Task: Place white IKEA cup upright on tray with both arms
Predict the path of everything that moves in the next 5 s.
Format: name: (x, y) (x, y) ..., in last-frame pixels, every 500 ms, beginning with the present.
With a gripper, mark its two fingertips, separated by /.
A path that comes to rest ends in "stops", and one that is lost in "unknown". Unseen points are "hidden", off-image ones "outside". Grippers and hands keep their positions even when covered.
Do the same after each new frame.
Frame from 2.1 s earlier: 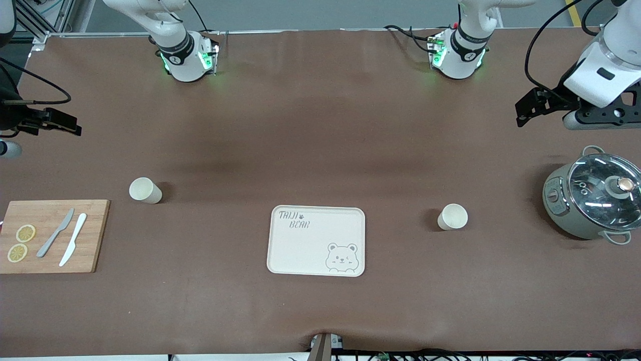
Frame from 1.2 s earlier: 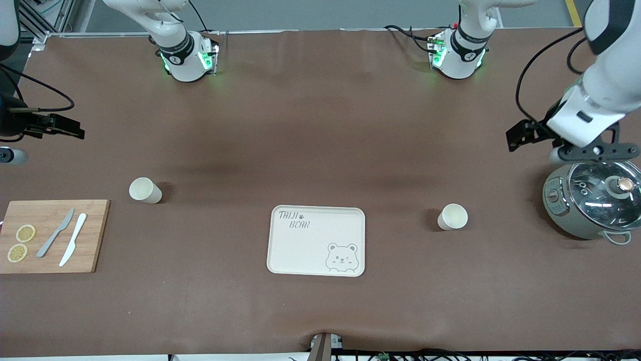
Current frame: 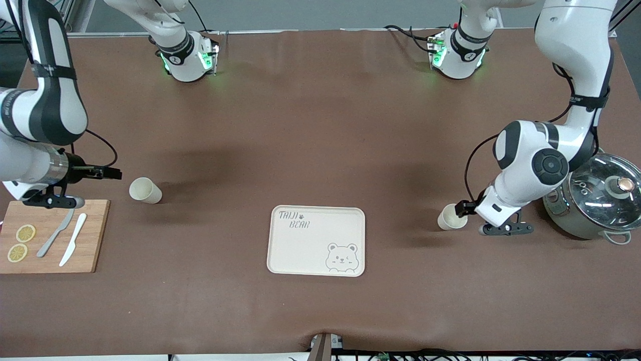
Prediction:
white cup: (145, 191) (145, 191) (145, 191) (146, 190) (147, 189) (146, 188) (149, 187) (173, 191) (220, 201) (261, 215) (282, 226)
white cup: (453, 217) (453, 217) (450, 217) (432, 218) (399, 222) (367, 224) (348, 224) stops
robot's left gripper: (460, 215)/(485, 214) (456, 218)/(474, 217) (460, 218)/(461, 217) (443, 216)/(444, 216) (412, 217)/(413, 217) (374, 222)/(375, 221) (353, 219)/(353, 218) (351, 225)/(362, 219) (376, 236)/(403, 223) (439, 233)/(471, 222) (482, 224)/(517, 214)
robot's right gripper: (89, 174)/(119, 176) (109, 178)/(134, 179) (120, 183)/(135, 184) (132, 185)/(139, 186) (135, 186)/(136, 186) (135, 186)/(136, 186) (131, 182)/(132, 183) (158, 186)/(159, 187) (212, 193)/(213, 194) (256, 206)/(257, 207) (278, 218)/(279, 219)

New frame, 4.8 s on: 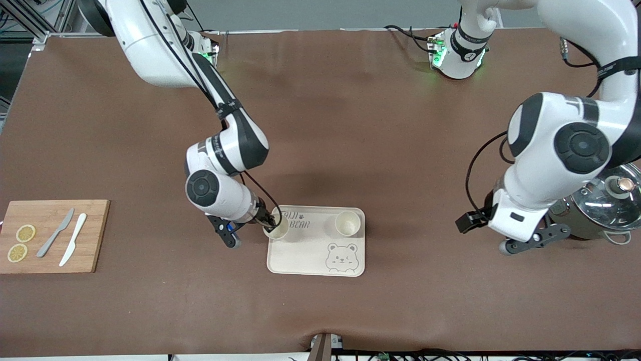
robot's left gripper: (463, 230)/(496, 219) (508, 211)/(544, 199) (545, 187)/(584, 173) (556, 175)/(600, 167) (564, 145)/(611, 140) (539, 130)/(584, 128) (540, 114)/(583, 112) (533, 114)/(576, 112) (535, 115)/(577, 113) (530, 115)/(572, 114) (524, 119)/(566, 118)
robot's right gripper: (270, 217)/(271, 218) (281, 216)/(283, 219) (269, 203)/(284, 221) (228, 183)/(247, 208) (173, 174)/(201, 191) (124, 157)/(157, 165) (66, 139)/(102, 139) (37, 115)/(76, 115) (39, 114)/(79, 114) (46, 115)/(86, 114) (44, 118)/(85, 116)

